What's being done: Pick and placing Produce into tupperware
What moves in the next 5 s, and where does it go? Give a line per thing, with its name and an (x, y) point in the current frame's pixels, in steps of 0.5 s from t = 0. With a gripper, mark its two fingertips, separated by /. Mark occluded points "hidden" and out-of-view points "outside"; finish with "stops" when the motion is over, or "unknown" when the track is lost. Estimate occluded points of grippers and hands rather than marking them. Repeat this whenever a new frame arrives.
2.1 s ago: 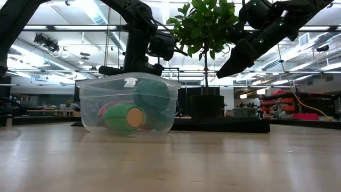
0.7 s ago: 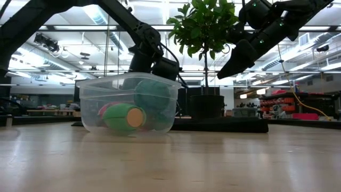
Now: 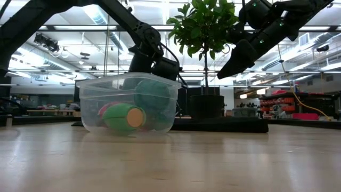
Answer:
red toy fruit: hidden hidden hidden hidden hidden (133, 58) (130, 60) (126, 63) (117, 75) (115, 86) (119, 95)
robot's left gripper: (128, 123)/(114, 123) (128, 120)/(115, 121) (125, 115)/(111, 117) (131, 97)/(118, 100) (136, 77)/(124, 83) (144, 65)/(132, 71) (149, 51)/(138, 51) (141, 61)/(128, 60) (131, 84)/(117, 84) (130, 92)/(114, 91) (132, 92)/(115, 91)

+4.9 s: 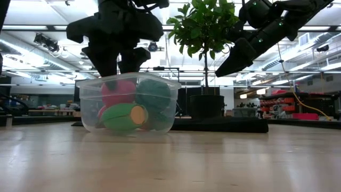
red toy fruit: (118, 95) (122, 95) (126, 96) (129, 96) stops
robot's left gripper: (132, 92)/(115, 91) (136, 78)/(120, 74) (133, 81)/(115, 76) (142, 60)/(125, 61) (155, 75)/(138, 80) (160, 91)/(144, 95) (158, 103)/(138, 106) (160, 112)/(140, 115) (163, 119)/(142, 121) (164, 119)/(145, 122) (162, 119)/(149, 121)

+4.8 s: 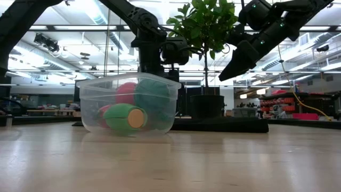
light green toy fruit: hidden hidden hidden hidden hidden hidden (120, 61) (113, 74) (106, 87) (102, 95) (102, 95)
robot's left gripper: (162, 119)/(149, 121) (161, 117)/(149, 120) (164, 107)/(152, 111) (163, 82)/(153, 87) (151, 58)/(140, 62) (141, 53)/(129, 55) (130, 67)/(117, 68) (123, 82)/(108, 83) (124, 85)/(104, 86) (132, 77)/(114, 78) outside

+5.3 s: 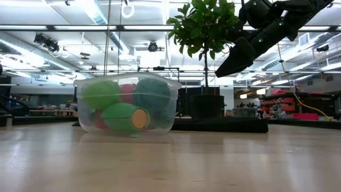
robot's left gripper: outside (106, 11)/(102, 4) (93, 31)/(91, 29) (90, 40)/(90, 40) (84, 34)/(84, 34) (86, 45)/(86, 45) (91, 50)/(90, 49) (93, 53)/(92, 52) stops
robot's right gripper: (215, 74)/(217, 77) (213, 72)/(215, 75) (213, 71)/(215, 75) (211, 68)/(213, 72) (210, 67)/(213, 71) (209, 65)/(212, 70) (213, 35)/(211, 47) outside/(251, 11) outside/(273, 11) (281, 18)/(271, 29) (274, 24)/(264, 36)

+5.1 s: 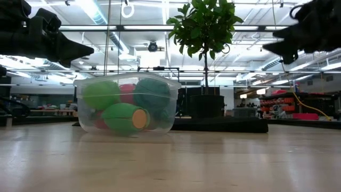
robot's left gripper: (93, 52)/(93, 52) (92, 52)/(92, 52) (89, 50)/(89, 50) (89, 50)/(89, 50) (90, 56)/(90, 56) (88, 50)/(87, 50) (85, 46)/(85, 46) stops
robot's right gripper: (272, 34)/(263, 46) (268, 39)/(264, 44) (268, 43)/(268, 43) (270, 47)/(270, 47) (269, 44)/(269, 44) (269, 45)/(269, 45) (268, 48)/(268, 48) stops

